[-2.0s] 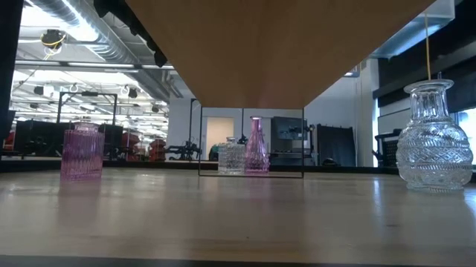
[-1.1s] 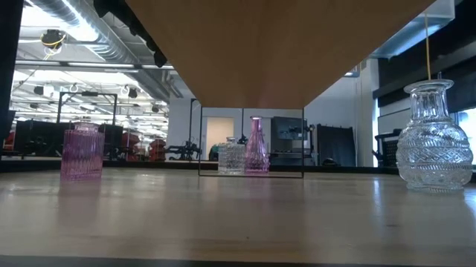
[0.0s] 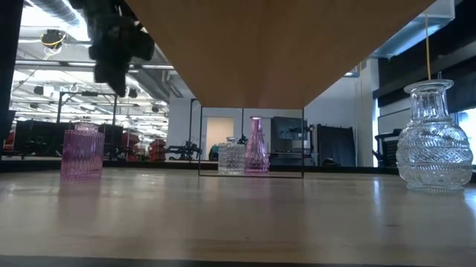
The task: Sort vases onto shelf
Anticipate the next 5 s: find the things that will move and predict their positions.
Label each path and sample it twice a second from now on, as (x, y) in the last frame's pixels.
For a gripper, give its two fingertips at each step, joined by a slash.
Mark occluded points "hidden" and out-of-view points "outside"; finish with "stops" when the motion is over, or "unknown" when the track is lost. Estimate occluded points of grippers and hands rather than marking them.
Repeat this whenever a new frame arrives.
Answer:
pink ribbed glass bottle vase: (83, 152) (83, 152) (87, 152) (89, 151) (94, 131) (106, 94) hidden hidden hidden hidden hidden
robot's left gripper: (123, 96)/(123, 96) (97, 95)/(99, 91) (81, 126)/(86, 121) (90, 128)/(96, 124) (83, 129)/(84, 128) (117, 38)/(117, 37) outside outside outside outside outside
robot's right gripper: outside outside outside outside outside outside outside outside (382, 15)/(387, 19) (378, 17)/(380, 18) (382, 15)/(383, 16)

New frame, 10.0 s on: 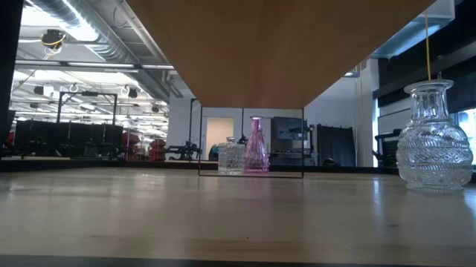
red glass vase: hidden hidden hidden hidden hidden hidden hidden hidden hidden (94, 50) (155, 39)
robot's right gripper: (376, 12)/(378, 14) (376, 12)/(377, 14) (371, 10)/(373, 12) (339, 5)/(343, 10) (335, 10)/(340, 15) (336, 10)/(340, 15) (335, 10)/(340, 15) (336, 9)/(341, 15) (337, 8)/(341, 14) (338, 7)/(342, 13) (341, 9)/(346, 16)

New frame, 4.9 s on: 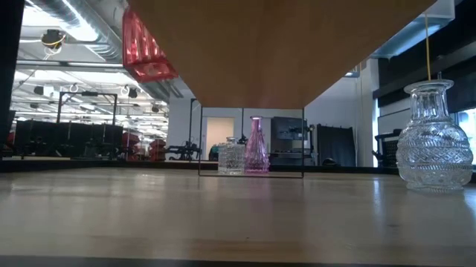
red glass vase: (150, 41) (175, 34) (180, 42) (184, 47) hidden hidden hidden hidden hidden hidden hidden
robot's left gripper: outside outside (173, 8)/(173, 7) (181, 7)/(181, 6) (189, 7)/(189, 6) (194, 7)/(193, 4) (193, 10)/(193, 2) (204, 4)/outside (208, 10)/(208, 2) (218, 5)/outside outside
robot's right gripper: (339, 8)/(344, 14) (347, 13)/(352, 19) (345, 18)/(350, 23) stops

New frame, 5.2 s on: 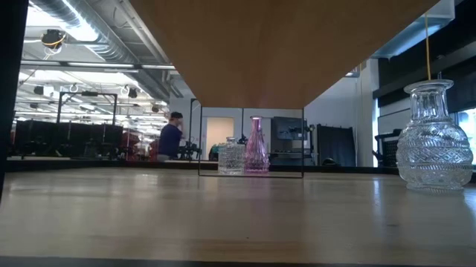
robot's left gripper: (194, 3)/outside (186, 47)/(187, 44) (173, 41)/(174, 38) outside outside outside outside outside outside outside (143, 9)/(144, 9)
robot's right gripper: (345, 21)/(350, 27) (349, 15)/(353, 22) (350, 12)/(355, 19) (344, 15)/(349, 21) (334, 11)/(338, 17) stops

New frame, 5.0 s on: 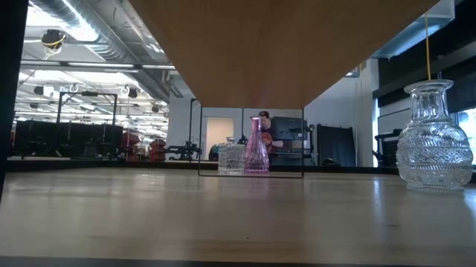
robot's left gripper: (143, 9)/(144, 9) (187, 31)/(187, 30) (196, 27)/(197, 26) (196, 27)/(197, 26) (202, 25)/(202, 24) (196, 32)/(196, 31) (191, 41)/(192, 40) (198, 41)/(199, 40) (198, 42)/(200, 39) (204, 37)/(205, 34) (211, 47)/(213, 43)
robot's right gripper: (336, 9)/(340, 16) (363, 24)/(367, 28) (367, 27)/(369, 30) (365, 27)/(368, 30) (364, 27)/(368, 30) stops

